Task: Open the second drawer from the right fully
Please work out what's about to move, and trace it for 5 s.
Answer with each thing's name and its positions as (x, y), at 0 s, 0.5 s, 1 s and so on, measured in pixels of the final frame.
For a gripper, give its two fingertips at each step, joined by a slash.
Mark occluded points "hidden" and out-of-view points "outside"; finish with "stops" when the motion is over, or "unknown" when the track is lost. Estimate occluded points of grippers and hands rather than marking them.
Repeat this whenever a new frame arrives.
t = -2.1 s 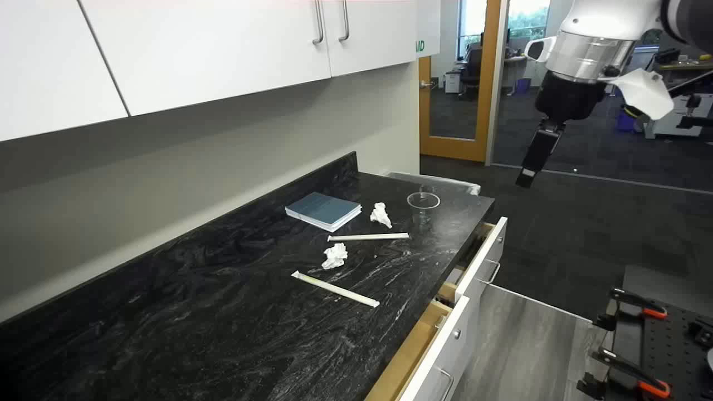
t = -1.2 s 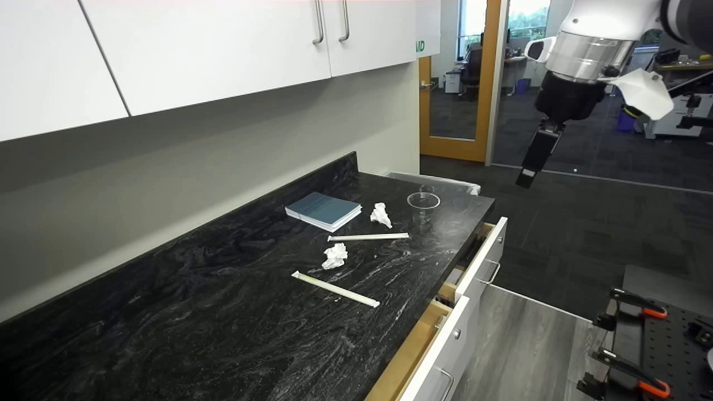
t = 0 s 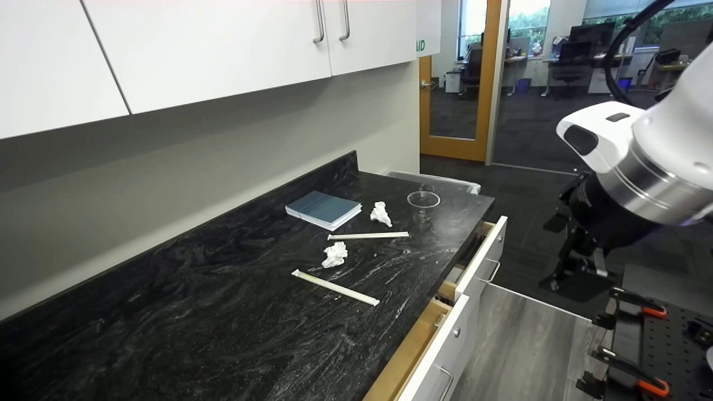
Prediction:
gripper: (547, 231)/(546, 285) (548, 233)/(547, 289) (553, 281)/(551, 342) (542, 284)/(541, 339) (545, 291)/(547, 346) (514, 360)/outside outside (463, 399)/outside outside outside (435, 391)/outside

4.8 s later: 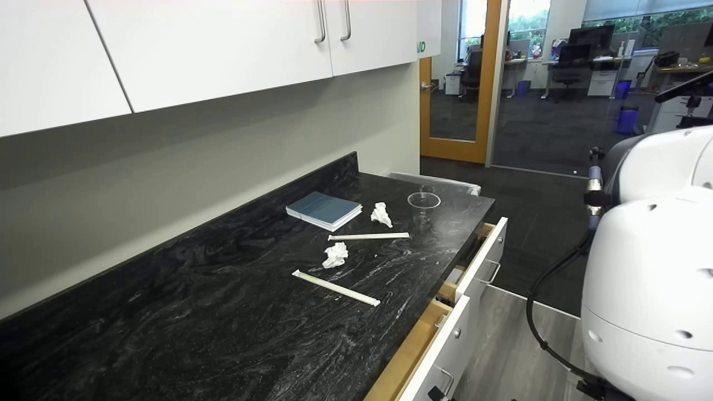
wooden drawer with white front and lock: (421, 361) (421, 361) (421, 361) (421, 361) (421, 361) (428, 363) (442, 366) (459, 370) (473, 373) (479, 375) (479, 375)
gripper: (433, 393)/outside (435, 391)/outside (433, 384)/outside (431, 387)/outside (433, 399)/outside outside outside outside outside outside outside

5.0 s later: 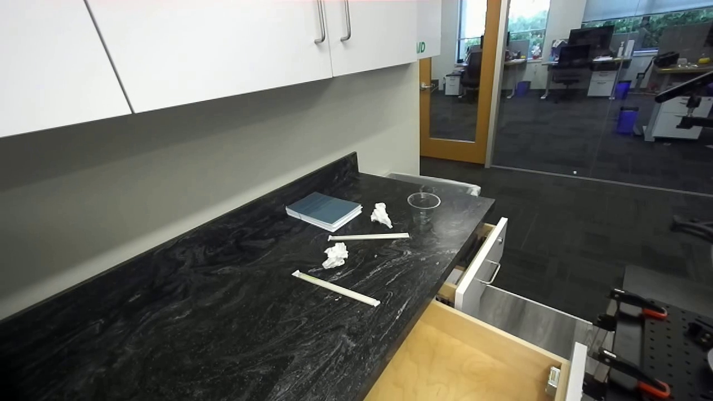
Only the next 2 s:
gripper: outside outside outside outside (523, 326)/outside

